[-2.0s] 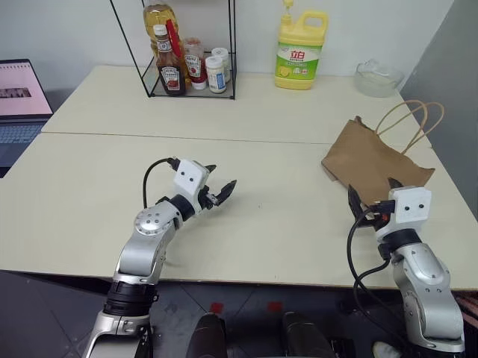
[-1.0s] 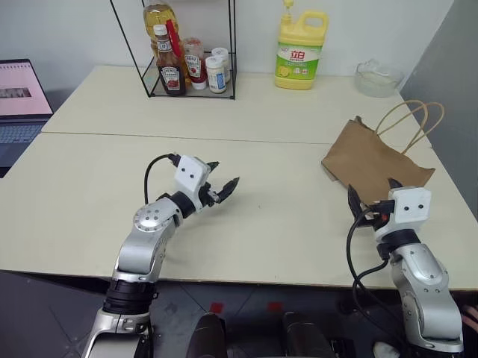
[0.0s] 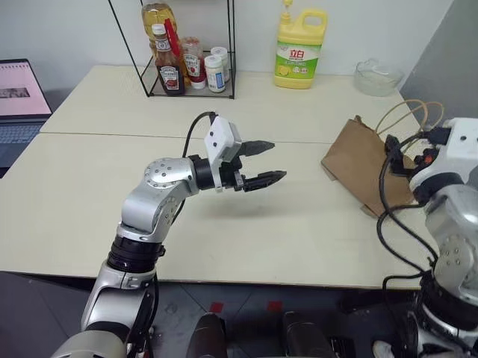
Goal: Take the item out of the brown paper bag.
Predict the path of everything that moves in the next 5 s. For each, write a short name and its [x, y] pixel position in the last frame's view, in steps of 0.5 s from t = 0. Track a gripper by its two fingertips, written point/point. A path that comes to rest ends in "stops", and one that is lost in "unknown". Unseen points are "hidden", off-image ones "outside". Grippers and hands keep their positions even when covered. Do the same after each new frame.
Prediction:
brown paper bag: [377, 167] [377, 167] [376, 162] [353, 142] [285, 136] [251, 138] [251, 142] [254, 143] [257, 143] stops
left gripper: [275, 145]/[287, 173] [274, 145]/[286, 174] [265, 148]/[278, 174] [222, 162]/[239, 179] [193, 176]/[213, 191] [185, 178]/[205, 193] [182, 172]/[203, 188] [191, 156]/[210, 171] [204, 122]/[217, 136] [199, 72]/[203, 76] [214, 106]/[216, 110]
right gripper: [388, 136]/[423, 131] [410, 113]/[423, 110] [409, 98]/[414, 95] [373, 63]/[377, 60] [289, 55]/[292, 51] [248, 61]/[250, 58] [242, 75]/[247, 69] [259, 99]/[269, 86] [294, 150]/[311, 128] [291, 183]/[311, 166] [292, 185]/[312, 168]

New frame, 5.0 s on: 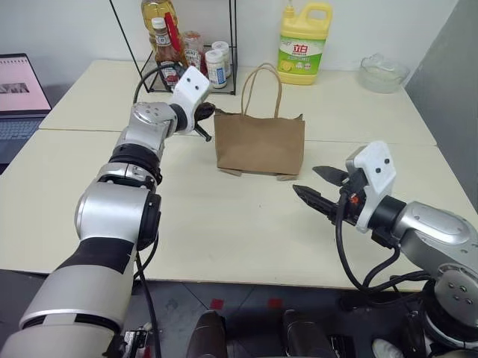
brown paper bag: [259, 143] [258, 157] [256, 171] [256, 186] [255, 192] [255, 192] [255, 188] [254, 185] [256, 185] [258, 186] [267, 184]
left gripper: [214, 106]/[216, 110] [223, 133]/[226, 136] [227, 162]/[222, 175] [236, 190]/[221, 214] [244, 211]/[230, 234] [253, 228]/[246, 237] [266, 214]/[264, 217] [269, 200]/[268, 203] [271, 191]/[271, 194] [276, 170]/[275, 173] [285, 139]/[284, 142]
right gripper: [292, 185]/[312, 168] [299, 198]/[316, 179] [297, 217]/[312, 195] [292, 238]/[305, 212] [290, 250]/[300, 223] [287, 252]/[298, 225] [284, 266]/[286, 236] [272, 271]/[265, 242] [264, 260]/[257, 241] [264, 254]/[262, 251] [270, 254]/[269, 251]

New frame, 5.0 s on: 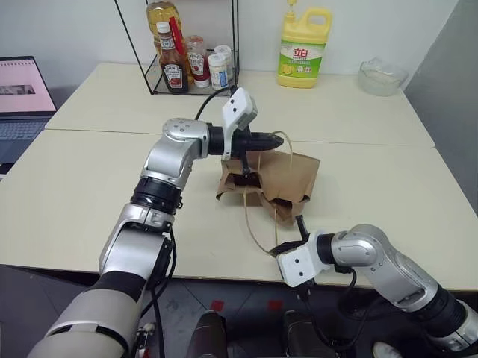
brown paper bag: [267, 184] [265, 182] [266, 182] [265, 183] [265, 181] [265, 181] [268, 182] [270, 182] [267, 180] [264, 178] [263, 175]
orange soda bottle with blue cap: hidden [267, 184] [267, 184] [265, 184] [265, 183] [264, 183] hidden hidden hidden [246, 178] [274, 170]
left gripper: [285, 139]/[284, 142] [286, 110]/[285, 113] [288, 111]/[288, 114] [288, 122]/[288, 125] [285, 111]/[285, 114] [288, 113]/[287, 116] [291, 111]/[291, 114] [294, 110]/[293, 113] [288, 110]/[288, 113] [283, 110]/[282, 113] [281, 110]/[281, 113]
right gripper: [270, 254]/[269, 251] [274, 259]/[272, 255] [279, 260]/[277, 254] [286, 247]/[286, 225] [246, 193]/[252, 172] [244, 195]/[249, 172] [248, 196]/[252, 171] [248, 195]/[252, 171] [244, 194]/[248, 168] [239, 194]/[244, 165] [263, 186]/[269, 155]

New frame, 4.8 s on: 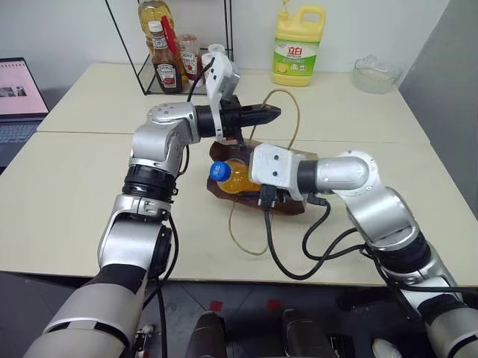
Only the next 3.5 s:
brown paper bag: [263, 177] [264, 173] [265, 169] [264, 168] [264, 167] [264, 166] [267, 160] [269, 151]
orange soda bottle with blue cap: [247, 177] [315, 159] [382, 140] [380, 171] [373, 184] [366, 196] stops
left gripper: [282, 110]/[281, 113] [281, 111]/[281, 114] [281, 112]/[281, 115] [280, 112]/[280, 115] [277, 111]/[278, 115] [273, 111]/[276, 115] [263, 93]/[275, 107] [252, 77]/[273, 99]
right gripper: [238, 194]/[243, 163] [301, 173]/[308, 143] [364, 153]/[374, 122] [361, 180]/[373, 150] [341, 183]/[359, 150] [320, 186]/[346, 150] [320, 180]/[349, 147] [323, 171]/[354, 139]

